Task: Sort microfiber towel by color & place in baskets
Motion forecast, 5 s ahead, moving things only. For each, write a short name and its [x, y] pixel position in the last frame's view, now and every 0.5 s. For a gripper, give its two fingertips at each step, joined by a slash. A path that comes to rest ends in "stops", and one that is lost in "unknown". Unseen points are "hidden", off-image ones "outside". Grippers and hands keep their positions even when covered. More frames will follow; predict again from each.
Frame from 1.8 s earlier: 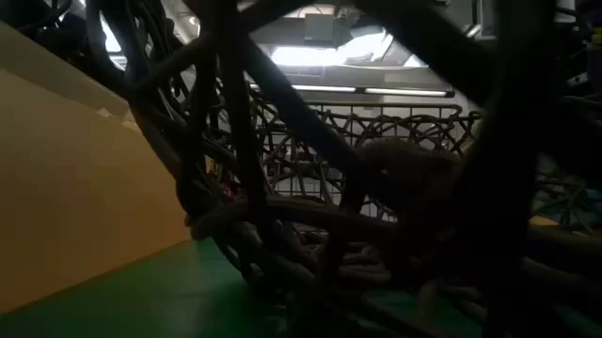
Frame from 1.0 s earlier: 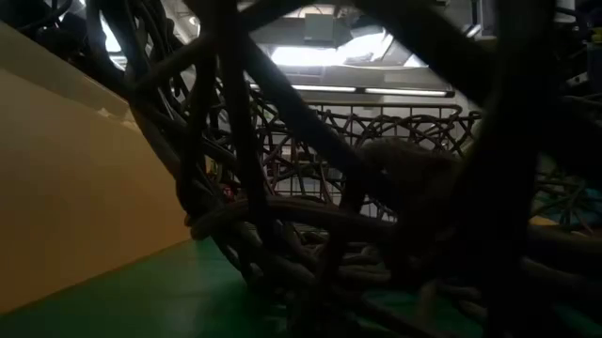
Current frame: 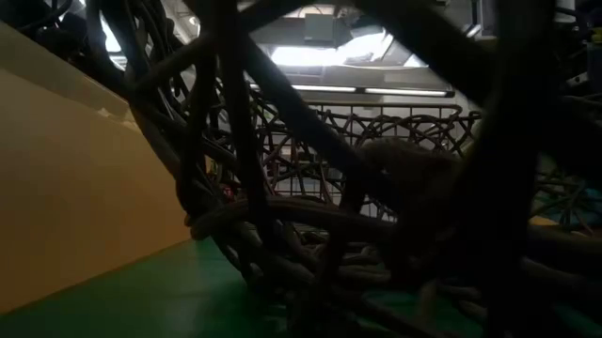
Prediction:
pale green towel with teal trim: [522, 169] [522, 169] [522, 169] [522, 169] [522, 169] [522, 169] [522, 169] [522, 169] [522, 169] [521, 167] [512, 147]
right gripper: outside outside outside outside outside [482, 76]/[531, 76] [486, 112]/[536, 112] [491, 139]/[534, 139] [497, 150]/[527, 150] [502, 144]/[516, 144] [496, 101]/[510, 101]

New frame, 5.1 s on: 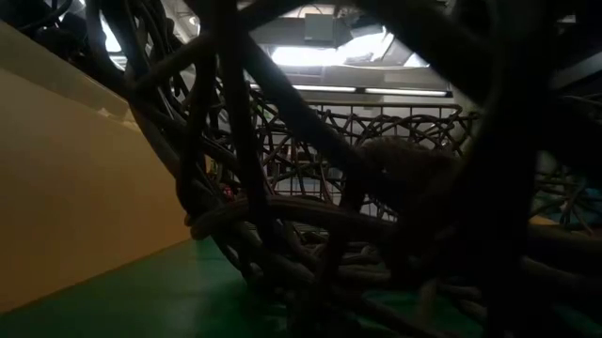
pale green towel with teal trim: [508, 136] [489, 70] [456, 52] hidden [531, 80] [450, 103] [455, 125] [426, 140] [414, 146] stops
right gripper: [494, 84]/[508, 84] [480, 5]/[494, 5] outside outside outside outside outside outside outside outside outside

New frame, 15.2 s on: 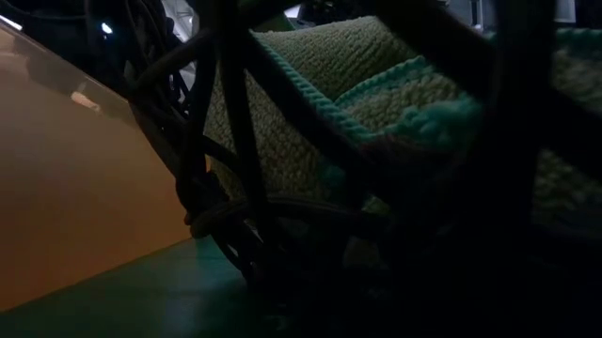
bright green towel: hidden hidden [200, 58] [201, 51] [203, 42] [209, 42] [315, 23] [385, 14] [441, 11] [463, 15] [484, 19]

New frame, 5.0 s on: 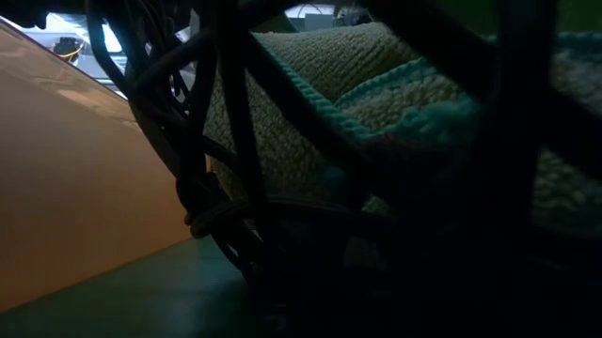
pale green towel with teal trim: [414, 147] [412, 161] [410, 169] stops
bright green towel: [484, 19] [473, 40] [466, 54] stops

